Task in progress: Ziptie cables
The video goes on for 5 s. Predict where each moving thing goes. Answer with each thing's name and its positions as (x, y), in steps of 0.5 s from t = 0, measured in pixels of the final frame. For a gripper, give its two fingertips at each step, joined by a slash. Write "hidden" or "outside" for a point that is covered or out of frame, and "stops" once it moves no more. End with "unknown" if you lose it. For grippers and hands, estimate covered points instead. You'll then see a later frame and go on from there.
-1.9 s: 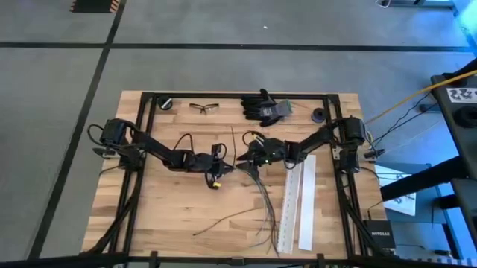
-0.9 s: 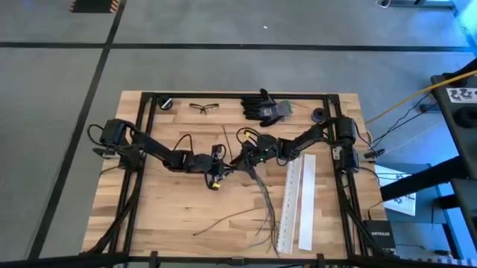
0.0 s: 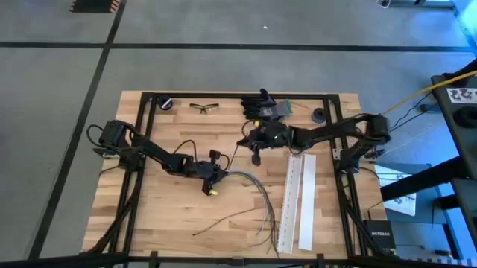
grey cable bundle: (263, 201) (263, 201) (257, 201) (248, 201) (243, 201) stops
black zip tie: (236, 151) (241, 150) (221, 144) (211, 146) (202, 148) (195, 151) (190, 151) (192, 154) (194, 155) (203, 156) (205, 148)
black zip tie: (225, 217) (225, 217) (224, 218) (217, 219) (210, 220) stops
left gripper: (228, 172)/(228, 174) (228, 173)/(228, 175) (218, 171)/(218, 173) (208, 172)/(208, 174) (201, 173)/(201, 175) (204, 173)/(204, 175) (201, 171)/(201, 174) (201, 166)/(197, 170) (200, 163)/(195, 168) (207, 162)/(204, 165) (208, 162)/(206, 165)
right gripper: (236, 143)/(237, 144) (249, 135)/(249, 137) (258, 131)/(256, 138) (255, 136)/(253, 143) (249, 142)/(247, 149) (227, 164)/(226, 172) (219, 169)/(220, 176) (219, 170)/(219, 176) (217, 170)/(218, 176) (209, 166)/(209, 174) (203, 167)/(203, 172)

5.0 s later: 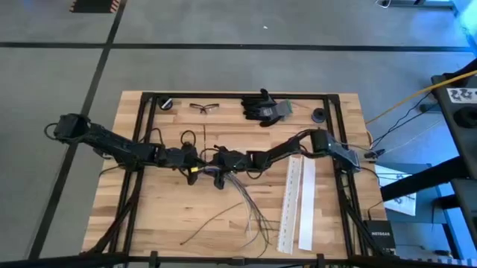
black zip tie: (205, 148) (202, 155) (195, 154) (200, 151) (203, 153) (211, 156) (211, 162) (214, 194) stops
left gripper: (208, 162)/(206, 165) (204, 156)/(203, 159) (191, 142)/(190, 144) (177, 127)/(180, 134) (180, 138)/(182, 147) (183, 150)/(185, 157) (185, 148)/(187, 156) (191, 150)/(192, 155) stops
right gripper: (203, 167)/(203, 172) (197, 172)/(197, 174) (197, 172)/(197, 174) (195, 172)/(195, 174) (203, 169)/(204, 173) (221, 159)/(224, 165) (238, 161)/(237, 168) (236, 167)/(234, 176) stops

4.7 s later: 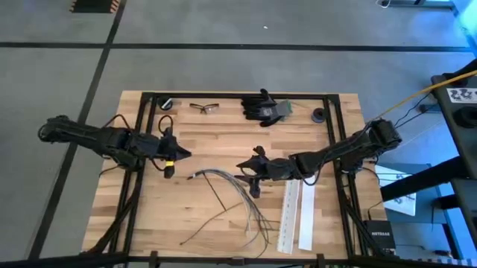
left gripper: (191, 153)/(191, 155) (191, 153)/(191, 155) (191, 153)/(191, 155) (191, 157)/(191, 159) (193, 167)/(193, 169) (195, 177)/(194, 179) (197, 183)/(196, 188) (198, 185)/(198, 195) (189, 197)/(189, 208) stops
right gripper: (236, 166)/(234, 176) (235, 165)/(233, 175) (234, 164)/(232, 175) (234, 167)/(232, 177) (237, 174)/(235, 185) (239, 182)/(238, 192) (240, 187)/(240, 197) (238, 190)/(239, 197) (241, 183)/(243, 188) (243, 158)/(244, 162) (240, 173)/(241, 180)

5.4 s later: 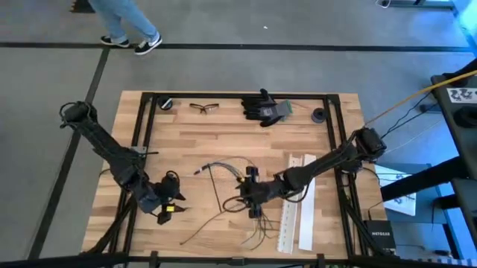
black zip tie: (210, 220) (210, 220) (210, 220) (210, 219) (214, 215) (222, 205) (225, 202) (222, 208) stops
left gripper: (186, 199)/(186, 210) (181, 216)/(182, 226) (177, 222)/(177, 233) (178, 221)/(178, 232) (178, 217)/(179, 228) (179, 201)/(179, 211) (181, 197)/(182, 208) (183, 203)/(185, 214) (185, 207)/(188, 217) stops
right gripper: (236, 188)/(237, 199) (227, 202)/(229, 213) (214, 213)/(215, 224) (210, 216)/(211, 222) (213, 213)/(214, 216) (220, 204)/(220, 206) (223, 200)/(223, 202) (225, 206)/(225, 209) stops

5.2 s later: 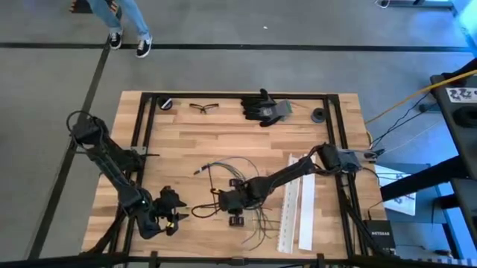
black zip tie: (223, 206) (235, 210) (226, 208) (215, 193) (213, 182) (217, 183) (221, 184) (221, 178) (218, 168) (217, 162) (218, 163)
left gripper: (187, 205)/(189, 215) (187, 205)/(189, 215) (186, 197)/(189, 208) (187, 185)/(189, 196) (189, 173)/(192, 185) (194, 162)/(196, 172) (198, 151)/(200, 159) (202, 145)/(203, 152) (205, 142)/(205, 150) (208, 141)/(207, 148) (208, 142)/(208, 146)
right gripper: (222, 205)/(222, 208) (222, 208)/(222, 211) (217, 205)/(217, 207) (207, 188)/(207, 190) (206, 178)/(206, 180) (210, 178)/(210, 180) (215, 179)/(215, 181) (216, 173)/(216, 175) (214, 162)/(214, 165) (213, 157)/(213, 159) (213, 158)/(213, 159)

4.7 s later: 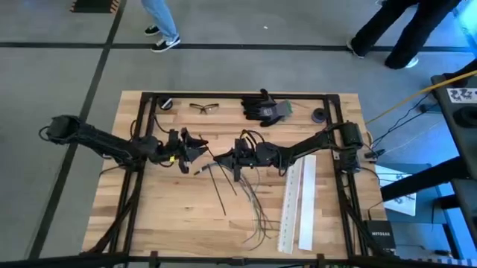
black zip tie: (218, 163) (218, 162) (227, 154) (220, 159) (214, 159) (210, 159) stops
right gripper: (213, 157)/(213, 159) (213, 158)/(213, 159) (221, 150)/(221, 153) (220, 155)/(222, 163) (231, 155)/(235, 165) (228, 166)/(231, 172) (222, 173)/(225, 178) (218, 174)/(222, 181) stops

